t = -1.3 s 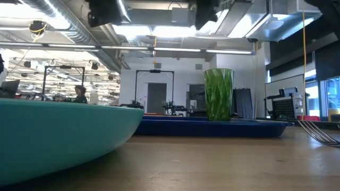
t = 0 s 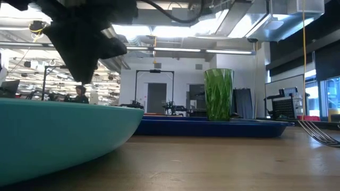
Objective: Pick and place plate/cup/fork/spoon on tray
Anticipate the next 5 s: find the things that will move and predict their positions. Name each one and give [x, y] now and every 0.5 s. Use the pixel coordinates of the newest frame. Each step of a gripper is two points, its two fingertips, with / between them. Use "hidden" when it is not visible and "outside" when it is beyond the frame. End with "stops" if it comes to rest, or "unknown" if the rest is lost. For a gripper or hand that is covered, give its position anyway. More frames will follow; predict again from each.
teal plate: [56, 137] [56, 137] [56, 137] [56, 137] [56, 137] [55, 137] [52, 137] [68, 60] [93, 34] [138, 47] [162, 85]
robot's left gripper: [87, 84]/[83, 83] [88, 100]/[84, 99] [90, 106]/[85, 105] [89, 111]/[84, 111] [92, 117]/[87, 117] [87, 119]/[86, 119] [83, 117]/[83, 117] [102, 80]/[102, 80] [136, 57]/[136, 57] [156, 60]/[156, 60] [163, 83]/[163, 83]

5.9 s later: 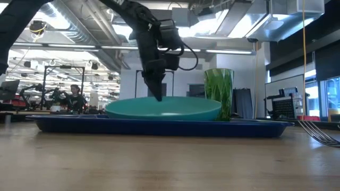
teal plate: [163, 110] [165, 112] [166, 113] [168, 114] [170, 115] stops
robot's left gripper: [161, 100]/[161, 100] [162, 100]/[162, 100] [163, 108]/[163, 108] [165, 108]/[165, 108] [166, 108]/[166, 108] [165, 108]/[166, 108] [168, 68]/[169, 67] [164, 9]/[163, 7] outside outside outside

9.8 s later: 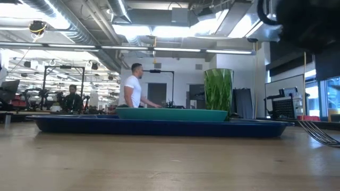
metal spoon with orange and white handle: hidden [304, 56] [289, 110] [281, 145] [279, 151] stops
robot's right gripper: outside [304, 63]/[304, 63] [263, 112]/[263, 112] [261, 148]/[261, 148] [260, 155]/[262, 155] [257, 153]/[263, 154] [245, 85]/[250, 86] outside outside outside outside

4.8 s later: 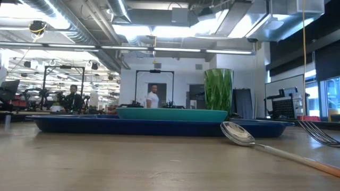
robot's left gripper: outside [253, 51]/[267, 39] [255, 80]/[267, 71] [265, 93]/[277, 84] [258, 106]/[269, 97] [232, 123]/[242, 119] [222, 127]/[232, 123] [222, 126]/[231, 123] [222, 129]/[231, 126] [223, 130]/[231, 127] [228, 129]/[228, 129]

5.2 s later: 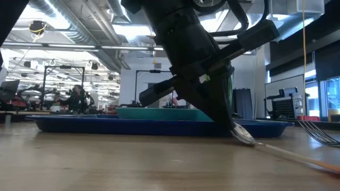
metal spoon with orange and white handle: [283, 150] [288, 119] [229, 57] [154, 15] [98, 31] [81, 69] [79, 98] [81, 109] [79, 113] [77, 116] [76, 118]
robot's left gripper: [228, 129]/[228, 129] [233, 108]/[233, 108] [208, 54]/[208, 54] [147, 24]/[147, 24] [116, 29]/[116, 29] [99, 64]/[99, 64] [100, 91]/[100, 91] [100, 96]/[100, 96] [96, 108]/[96, 108] [92, 114]/[92, 114] [94, 114]/[94, 114]

